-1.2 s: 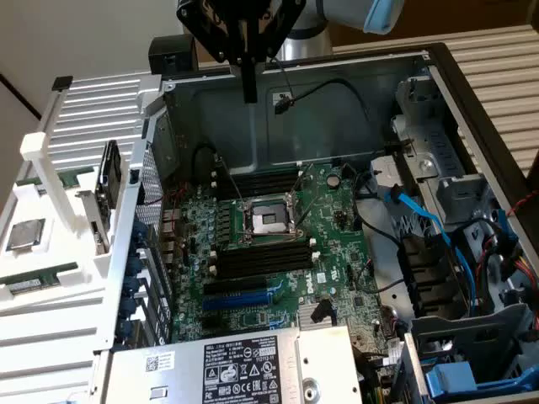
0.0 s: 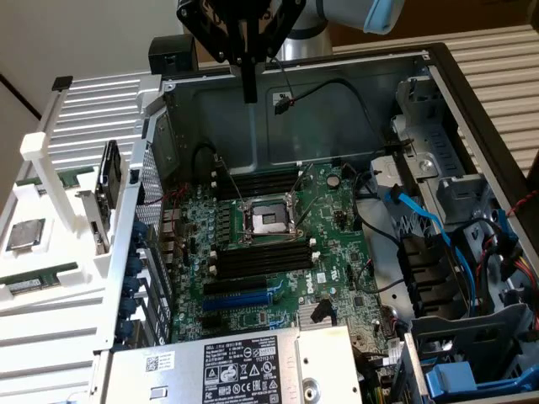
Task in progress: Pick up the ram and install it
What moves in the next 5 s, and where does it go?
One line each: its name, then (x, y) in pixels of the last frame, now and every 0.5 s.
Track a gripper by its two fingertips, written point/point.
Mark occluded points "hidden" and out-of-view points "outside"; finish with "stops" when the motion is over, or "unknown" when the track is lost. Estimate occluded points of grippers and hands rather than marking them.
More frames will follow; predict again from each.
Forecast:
black two-finger gripper: (248, 102)/(254, 102) (235, 104)/(241, 103) (222, 105)/(228, 105) (209, 107)/(215, 107) (195, 109)/(202, 108) (178, 111)/(185, 110) (160, 113)/(167, 112) (142, 114)/(149, 114) (122, 117)/(129, 116) (101, 119)/(108, 119) (81, 122)/(88, 121)

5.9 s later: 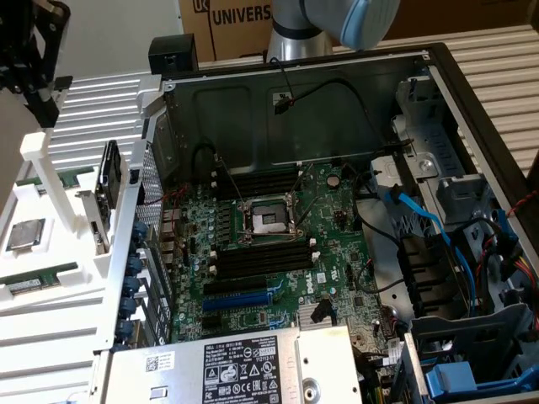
black two-finger gripper: (45, 127)/(51, 126) (24, 130)/(30, 129) outside outside outside outside outside outside outside outside outside

